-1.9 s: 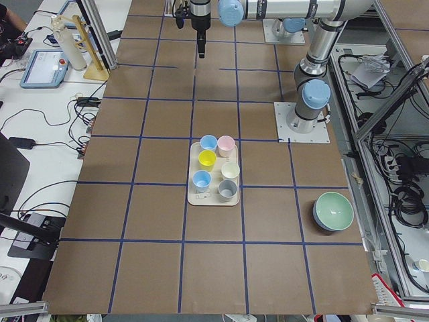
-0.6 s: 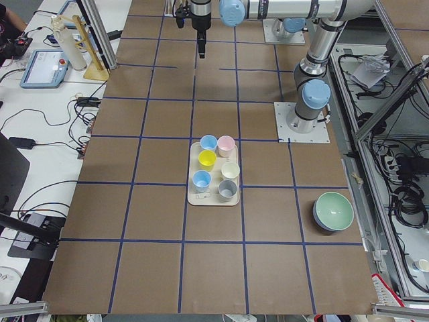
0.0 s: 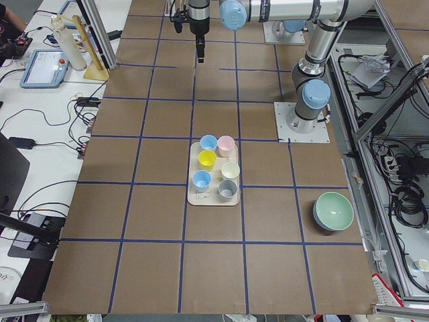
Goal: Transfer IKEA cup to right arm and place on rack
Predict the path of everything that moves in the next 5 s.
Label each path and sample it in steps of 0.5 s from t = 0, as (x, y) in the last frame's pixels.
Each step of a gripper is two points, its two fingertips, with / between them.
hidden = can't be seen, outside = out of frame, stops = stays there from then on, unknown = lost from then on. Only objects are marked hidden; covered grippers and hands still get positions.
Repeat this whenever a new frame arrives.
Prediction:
light blue cup: (208, 144) (208, 144) (208, 144) (208, 144) (208, 144) (208, 144) (208, 144) (208, 144) (207, 129) (206, 104) (204, 78)
robot's left gripper: (201, 64)/(200, 50) (197, 79)/(198, 64) (195, 102)/(201, 87) (195, 136)/(206, 121) (198, 149)/(211, 135) (199, 154)/(211, 141) (198, 157)/(210, 144) (201, 154)/(206, 149) (204, 151)/(204, 150) (200, 138)/(201, 137) (199, 99)/(199, 98)

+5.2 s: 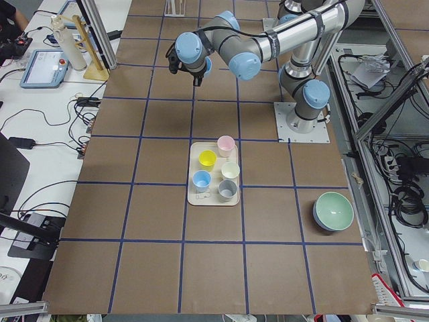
robot's left gripper: (201, 80)/(201, 79) (202, 40)/(202, 39) (206, 7)/(206, 6) outside outside outside outside outside outside outside outside

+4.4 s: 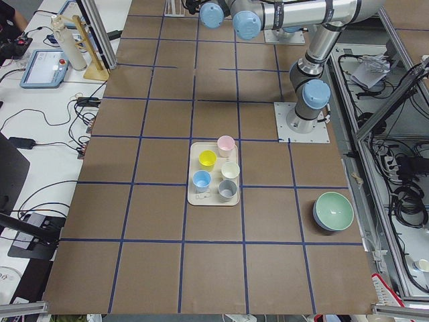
robot's left gripper: outside outside (210, 16)/outside (205, 49)/(201, 31) (203, 58)/(199, 44) (196, 53)/(193, 39) (198, 54)/(196, 41) stops

